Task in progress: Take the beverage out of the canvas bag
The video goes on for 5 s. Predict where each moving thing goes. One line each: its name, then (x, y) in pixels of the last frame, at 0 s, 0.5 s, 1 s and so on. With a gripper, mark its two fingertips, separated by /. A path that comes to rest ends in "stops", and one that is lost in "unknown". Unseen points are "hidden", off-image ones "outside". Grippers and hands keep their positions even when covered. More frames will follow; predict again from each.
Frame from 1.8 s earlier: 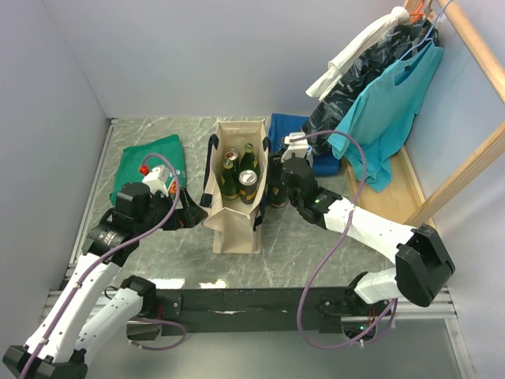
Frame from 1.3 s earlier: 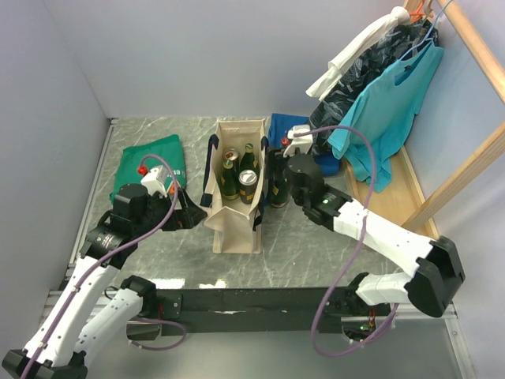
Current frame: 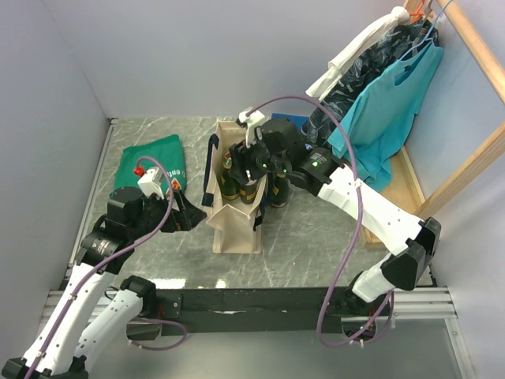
robot's left gripper: (184, 214)/(205, 214) (183, 214)/(205, 213) (177, 190)/(198, 195) (190, 195)/(211, 195) (199, 197)/(221, 198) (202, 203)/(211, 203) (205, 210)/(215, 211) (199, 213)/(213, 214) (196, 216)/(212, 217) stops
robot's right gripper: (229, 173)/(245, 162) (232, 219)/(244, 205) (237, 212)/(251, 196) (236, 169)/(258, 155) (233, 171)/(252, 159) (234, 184)/(252, 173) (238, 191)/(256, 181) (235, 169)/(253, 161) (237, 180)/(258, 171) (244, 178)/(263, 168) (239, 178)/(257, 169)

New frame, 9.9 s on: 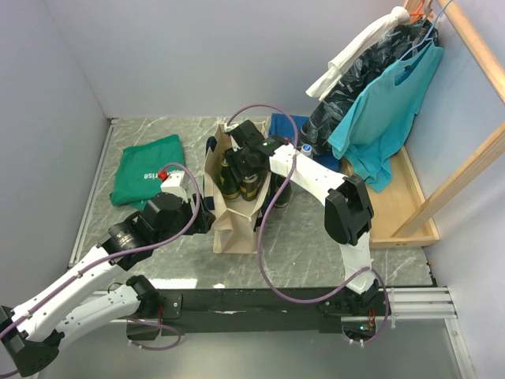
black and yellow can: (250, 185) (250, 185) (250, 185) (250, 185) (250, 179) (248, 170) (247, 160) (249, 163) (251, 163) (277, 162) (294, 164)
robot's right gripper: (238, 178)/(252, 170) (238, 181)/(255, 172) (241, 183)/(257, 174) (242, 183)/(257, 175) (242, 176)/(257, 168) (238, 167)/(254, 158) (235, 161)/(252, 151) (235, 165)/(253, 154) (242, 162)/(261, 150) (264, 157)/(285, 147) (285, 159)/(307, 150)

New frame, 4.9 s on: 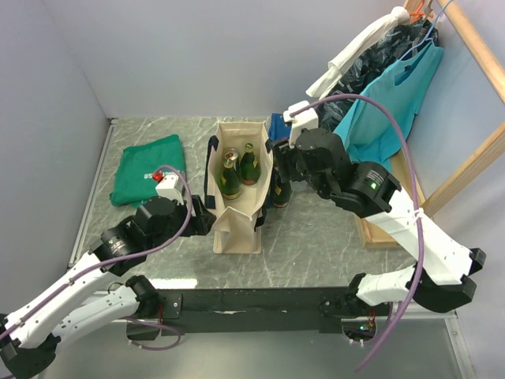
black and yellow can: (289, 163) (309, 164) (309, 167) (305, 172) (304, 179) (303, 180) (302, 179) (301, 181) (300, 182) stops
robot's right gripper: (279, 160)/(301, 150) (303, 160)/(325, 154) (305, 168)/(326, 164) (299, 171)/(319, 168) (297, 178)/(316, 175) (298, 176)/(317, 174) (297, 175)/(315, 174) (296, 179)/(314, 177) stops

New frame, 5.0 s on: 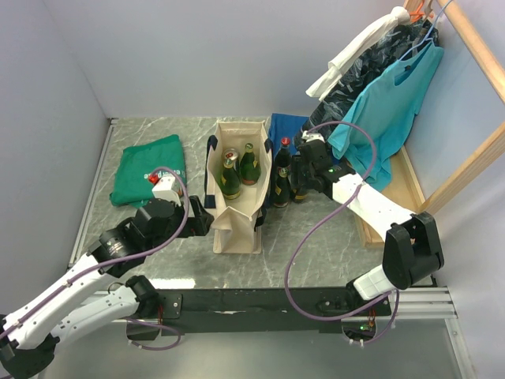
robot's right gripper: (295, 181)/(313, 181) (295, 182)/(313, 181) (295, 181)/(312, 181) (293, 175)/(313, 175) (294, 174)/(315, 174) (302, 160)/(324, 161) (273, 137)/(297, 134) (240, 157)/(261, 149) (229, 163)/(246, 155) (220, 166)/(237, 158) (217, 167)/(234, 158)

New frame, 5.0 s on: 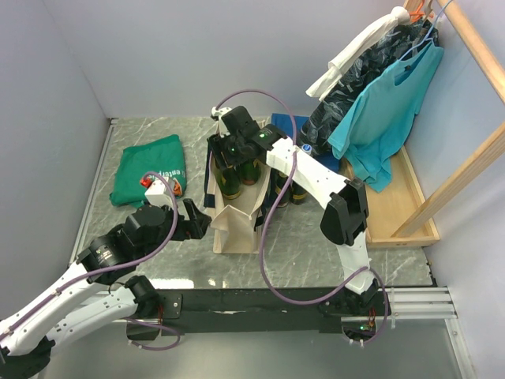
green glass bottle: (230, 182) (230, 182) (230, 182) (230, 182) (230, 182) (230, 182) (230, 185) (228, 179) (227, 175) (226, 170) (230, 169)
robot's right gripper: (217, 166)/(234, 158) (218, 168)/(234, 160) (219, 169)/(234, 162) (220, 173)/(233, 166) (225, 169)/(232, 165) (225, 169)/(232, 165) (225, 172)/(232, 168) (224, 168)/(231, 164) (222, 167)/(230, 162) (222, 158)/(231, 153) (225, 157)/(233, 152)

